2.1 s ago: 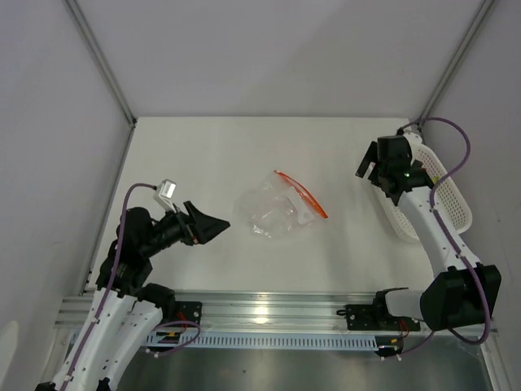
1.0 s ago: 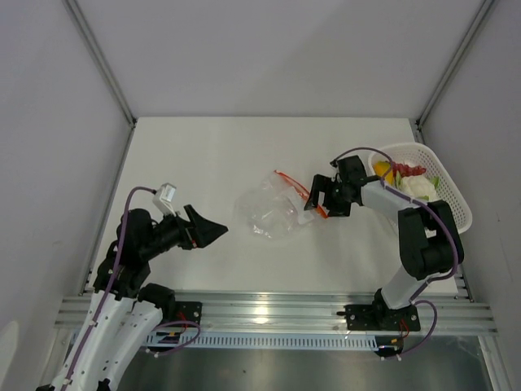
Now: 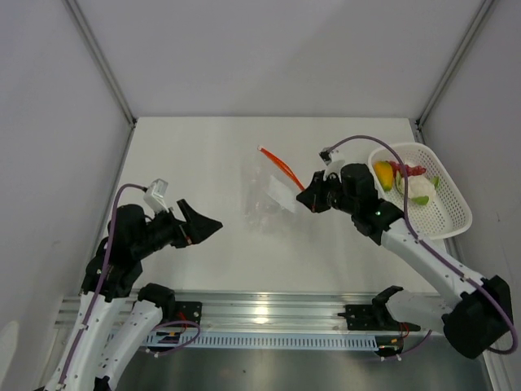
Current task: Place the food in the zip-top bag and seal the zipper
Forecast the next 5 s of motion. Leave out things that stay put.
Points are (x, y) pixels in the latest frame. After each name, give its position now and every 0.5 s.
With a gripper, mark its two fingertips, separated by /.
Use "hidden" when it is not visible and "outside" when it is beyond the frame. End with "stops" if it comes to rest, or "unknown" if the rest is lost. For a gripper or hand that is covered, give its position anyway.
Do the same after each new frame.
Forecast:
clear zip-top bag with orange zipper: (271, 194) (262, 218) (243, 225) (243, 224) (238, 230) (239, 230) (239, 230) (234, 230) (231, 231) (209, 225) (211, 232)
robot's left gripper: (203, 227)/(221, 222) (210, 231)/(224, 219) (212, 247)/(226, 232) (214, 249)/(227, 233) (214, 246)/(227, 230) (215, 246)/(227, 230) (215, 248)/(228, 232) (223, 244)/(230, 234) (229, 240)/(229, 240) (212, 222)/(212, 222) (212, 228)/(212, 228)
robot's right gripper: (298, 197)/(298, 197) (274, 241)/(274, 241) (263, 256)/(263, 256) (260, 258)/(260, 258) (257, 265)/(257, 265) (257, 265)/(257, 265) (258, 264)/(258, 264) (255, 266)/(255, 266) (239, 273)/(251, 261) (216, 250)/(245, 231) (203, 232)/(226, 221)

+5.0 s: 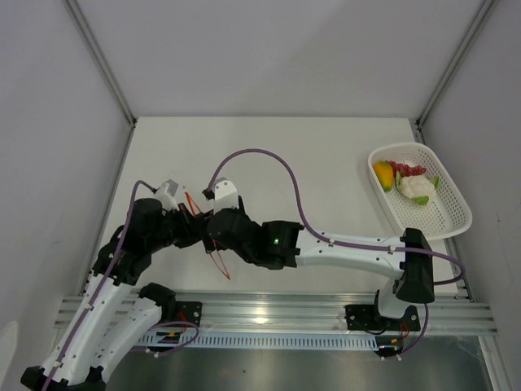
clear zip-top bag with orange zipper: (211, 233) (213, 233) (219, 232) (229, 229) (241, 231) (250, 233) (257, 226) (259, 222) (255, 230) stops
robot's left gripper: (212, 229)/(212, 229) (211, 231)/(211, 231) (213, 232)/(213, 232) (214, 232)/(214, 232) (223, 233)/(223, 233) (237, 236)/(237, 236) (247, 225)/(247, 225) (252, 220)/(252, 220) (247, 229)/(247, 229) (246, 234)/(246, 234) (250, 226)/(250, 226)
robot's right gripper: (203, 232)/(225, 221) (210, 229)/(224, 222) (228, 230)/(233, 228) (257, 225)/(257, 225) (273, 230)/(273, 230) (265, 234)/(278, 231) (280, 219)/(308, 216) (330, 200)/(359, 206) (351, 213)/(380, 224) (368, 181)/(393, 199) (380, 167)/(400, 187)

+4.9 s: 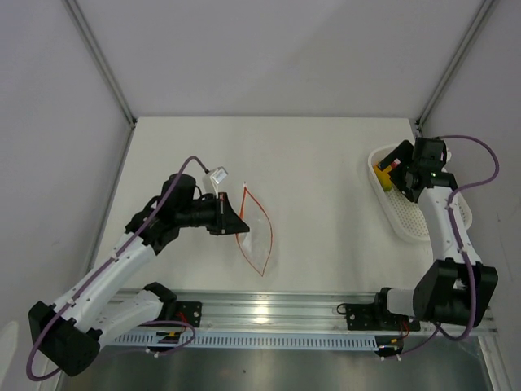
clear zip-top bag with orange zipper: (256, 232) (260, 226) (263, 225) (263, 226) (265, 230) (262, 241) (263, 245) (266, 249) (269, 253) (272, 256) (272, 257)
yellow-green mango: (383, 175) (383, 175) (383, 175) (387, 173) (393, 173) (368, 198) (303, 229) (282, 236) (265, 242) (268, 257) (276, 275)
robot's left gripper: (249, 229)/(249, 229) (253, 223)/(253, 223) (257, 222)/(257, 222) (259, 225)/(259, 225) (260, 227)/(260, 227) (256, 238)/(256, 238) (258, 241)/(258, 241) (262, 243)/(262, 243) (266, 246)/(266, 246) stops
robot's right gripper: (381, 167)/(401, 188) (378, 167)/(397, 184) (375, 166)/(392, 180) (376, 168)/(391, 178) (388, 156)/(406, 168) (361, 177)/(380, 185) (287, 220)/(305, 217) (250, 236)/(267, 225) (241, 243)/(257, 227) (253, 251)/(269, 236) (254, 248)/(274, 232)

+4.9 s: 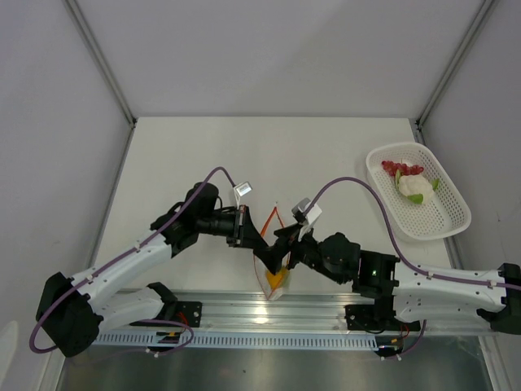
clear zip-top bag with orange zipper: (273, 257) (268, 261) (261, 254) (261, 249) (265, 247) (271, 240) (274, 239) (276, 237) (277, 238) (277, 239) (279, 248)
yellow-green mango: (277, 275) (272, 280) (265, 275) (264, 270) (268, 268) (274, 262) (276, 260) (279, 258) (279, 258) (279, 259) (280, 267)
white cauliflower with green leaves: (416, 188) (416, 188) (416, 188) (416, 188) hidden hidden hidden (414, 181) (410, 176) (407, 171) (368, 184)
robot's left gripper: (269, 248)/(269, 248) (265, 250)/(265, 250) (259, 247)/(259, 247) (259, 241)/(259, 241) (264, 239)/(264, 239) (274, 232)/(274, 232) (277, 230)/(277, 230) (278, 230)/(278, 230) (279, 229)/(279, 229) (277, 233)/(277, 233) (279, 244)/(279, 244)
robot's right gripper: (255, 249)/(274, 232) (273, 234)/(296, 223) (346, 195)/(374, 205) (367, 176)/(391, 194) (397, 172)/(407, 198) (414, 177)/(419, 203) (417, 177)/(422, 202) (414, 175)/(419, 195) (413, 177)/(417, 190) (411, 174)/(418, 187) (363, 185)/(375, 190)

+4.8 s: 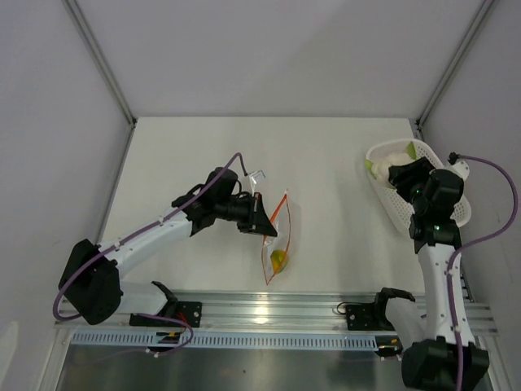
clear zip-top bag with orange zipper: (277, 240) (282, 257) (294, 243) (294, 240) (288, 240) (279, 243) (277, 247) (279, 249) (278, 251) (280, 251) (283, 248)
yellow-green mango: (279, 261) (282, 274) (297, 264) (298, 260) (290, 259) (271, 255) (263, 257) (266, 261) (261, 260) (264, 259) (272, 261)
white cauliflower with green leaves: (395, 169) (335, 203) (303, 228) (296, 233) (294, 233) (298, 235) (303, 239) (302, 242) (297, 246) (293, 248) (288, 250)
robot's left gripper: (277, 234)/(277, 234) (283, 251)/(283, 251) (297, 235)/(297, 235) (296, 234)/(296, 234) (283, 232)/(283, 232) (281, 233)/(281, 233) (286, 234)/(286, 234) (290, 233)/(290, 233) (292, 234)/(292, 234) stops
robot's right gripper: (394, 168)/(404, 179) (340, 207)/(348, 208) (309, 230)/(317, 229) (302, 233)/(315, 232) (295, 232)/(308, 231) (302, 242)/(317, 241) (301, 243)/(315, 240) (303, 246)/(316, 241) (290, 253)/(303, 247) (289, 247)/(303, 242) (288, 246)/(308, 240)

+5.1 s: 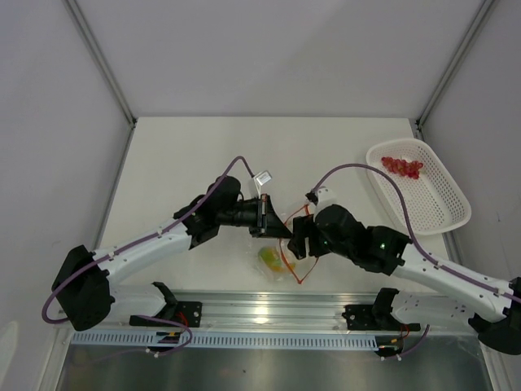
yellow-green mango: (275, 262) (263, 267) (270, 270) (274, 272) (273, 276) (301, 272) (297, 275) stops
robot's left gripper: (292, 236)/(292, 236) (295, 237)/(295, 237) (297, 237)/(297, 237) (297, 237)/(297, 237) (293, 240)/(293, 240) (276, 245)/(276, 245) (269, 245)/(269, 245) (262, 239)/(262, 239) (266, 241)/(266, 241) (272, 235)/(272, 235) (283, 225)/(283, 225)
robot's right gripper: (290, 244)/(310, 237) (306, 232)/(326, 227) (320, 245)/(335, 245) (314, 255)/(329, 256) (316, 255)/(316, 255) (296, 221)/(296, 221) (296, 233)/(297, 233) (295, 215)/(319, 213) (368, 150)/(389, 167) (395, 153)/(402, 173) (406, 161)/(407, 178)

